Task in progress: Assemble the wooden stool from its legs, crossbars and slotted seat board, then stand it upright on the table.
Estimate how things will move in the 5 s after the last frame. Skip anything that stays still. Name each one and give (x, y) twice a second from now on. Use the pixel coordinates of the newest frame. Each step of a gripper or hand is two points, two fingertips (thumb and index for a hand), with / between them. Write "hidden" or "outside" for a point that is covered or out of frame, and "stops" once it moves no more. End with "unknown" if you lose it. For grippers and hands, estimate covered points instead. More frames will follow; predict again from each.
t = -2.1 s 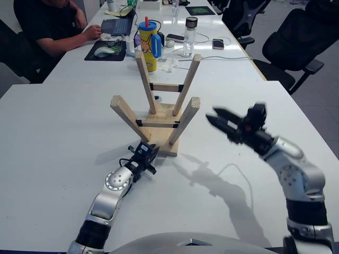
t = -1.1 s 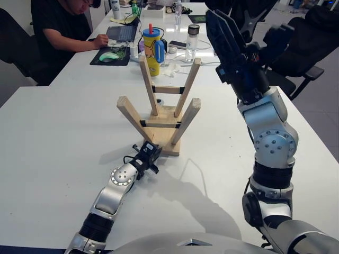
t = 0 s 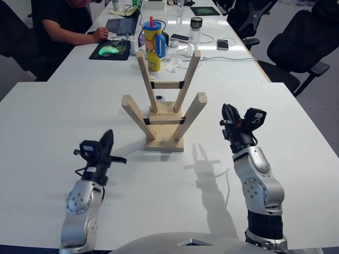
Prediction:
wooden stool: (166, 109) (161, 108) (162, 111) (167, 116) (182, 123) (184, 124) (183, 120) (184, 113) (181, 102) (176, 110) (174, 108)
left gripper: (110, 130)/(112, 130) (112, 108)/(115, 108) (126, 122)/(129, 123) (134, 136)/(137, 139) (129, 141)/(132, 143) (130, 151)/(133, 153) (140, 155)/(143, 156) (144, 148)/(146, 150) (151, 132)/(153, 133) (170, 142)/(175, 148) (160, 141)/(169, 151)
right gripper: (224, 104)/(229, 104) (202, 115)/(205, 115) (173, 124)/(176, 123) (157, 119)/(159, 117) (154, 127)/(156, 125) (204, 151)/(206, 150) (227, 156)/(229, 154) (222, 143)/(224, 141) (227, 110)/(228, 108) (229, 105)/(231, 103) (230, 120)/(233, 120)
human hand on the left: outside outside outside outside outside (91, 28)/(96, 28) (92, 28)/(97, 29) (96, 24)/(101, 26) (98, 23)/(104, 25) stops
human hand on the right: (104, 29)/(108, 31) (102, 28)/(105, 31) (102, 28)/(106, 31) (102, 28)/(106, 31) (100, 24)/(104, 27) (99, 23)/(103, 27) (100, 25)/(104, 28) (101, 24)/(105, 27) (103, 24)/(106, 27) (103, 24)/(107, 27) (96, 22)/(97, 23)

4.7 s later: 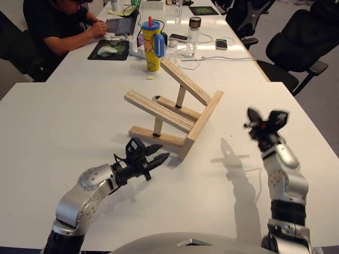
wooden stool: (176, 111) (172, 107) (169, 104) (169, 104) (173, 94) (164, 76) (143, 73) (143, 78) (141, 77) (131, 67) (131, 67)
left gripper: (163, 146)/(170, 153) (158, 138)/(169, 149) (156, 131)/(168, 144) (162, 130)/(172, 140) (164, 119)/(171, 122) (142, 77)/(148, 76) (96, 57)/(101, 55) (103, 84)/(108, 86) (148, 124)/(153, 133) (110, 102)/(119, 105) (121, 85)/(132, 85)
right gripper: (248, 108)/(251, 108) (218, 128)/(220, 127) (194, 145)/(196, 143) (195, 145)/(196, 144) (197, 144)/(198, 142) (196, 141)/(198, 140) (192, 140)/(194, 139) (191, 141)/(193, 139) (189, 142)/(191, 140) (186, 141)/(188, 139) (210, 101)/(212, 100)
human hand on the right: (103, 24)/(107, 27) (91, 21)/(90, 21) (81, 19)/(77, 16) (82, 18)/(78, 16) (92, 19)/(91, 20) (101, 21)/(105, 25) (100, 22)/(104, 25) (100, 22)/(104, 25) (98, 23)/(102, 26) (99, 22)/(103, 25) (101, 23)/(106, 27)

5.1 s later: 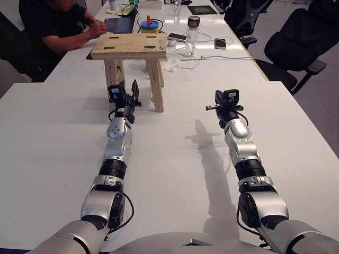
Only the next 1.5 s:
left gripper: (124, 80)/(135, 79) (124, 68)/(137, 67) (131, 70)/(143, 69) (135, 71)/(147, 71)
right gripper: (216, 91)/(219, 91) (217, 85)/(220, 84) (209, 86)/(212, 85) (204, 87)/(207, 86)
human hand on the right: (102, 23)/(106, 28) (106, 34)/(111, 37) (103, 40)/(108, 44) (101, 44)/(107, 48)

